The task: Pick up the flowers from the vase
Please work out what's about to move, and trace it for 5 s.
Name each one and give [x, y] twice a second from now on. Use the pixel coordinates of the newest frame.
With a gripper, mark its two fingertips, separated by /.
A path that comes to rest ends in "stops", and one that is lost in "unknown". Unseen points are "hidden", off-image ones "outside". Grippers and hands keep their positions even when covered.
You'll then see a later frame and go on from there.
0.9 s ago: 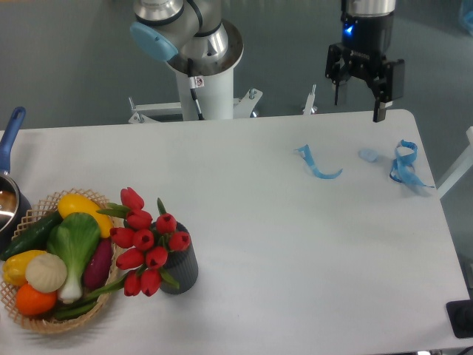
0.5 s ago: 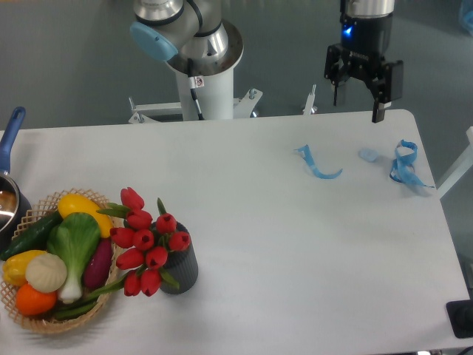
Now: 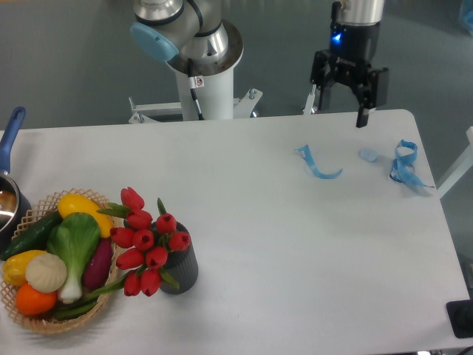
red tulip bouquet: [146, 245] [146, 245] [146, 245] [146, 245] [146, 245] [146, 245] [146, 245] [140, 243] [141, 239] [136, 227] [128, 210]
gripper: [361, 125]/[327, 109] [324, 139]/[284, 123] [259, 176]/[218, 152] [220, 219]/[183, 189] [196, 243]/[164, 210] [179, 248]/[150, 214] [175, 257]/[146, 221] [164, 255]/[149, 236] [166, 253]/[152, 236] [158, 233]/[142, 216] [147, 222]/[129, 205]

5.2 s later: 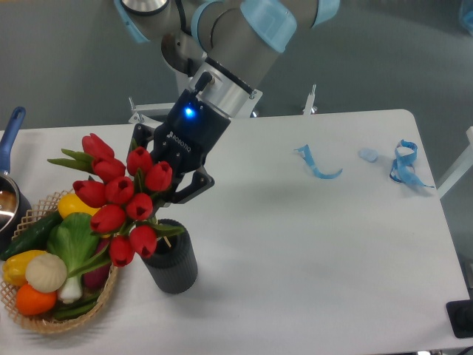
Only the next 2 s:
red tulip bouquet: [125, 203] [147, 184] [260, 177] [293, 179] [325, 181]
gripper: [147, 216]/[128, 198] [166, 204]/[143, 186] [269, 193]/[242, 180] [333, 195]/[306, 185] [337, 194]/[311, 184]

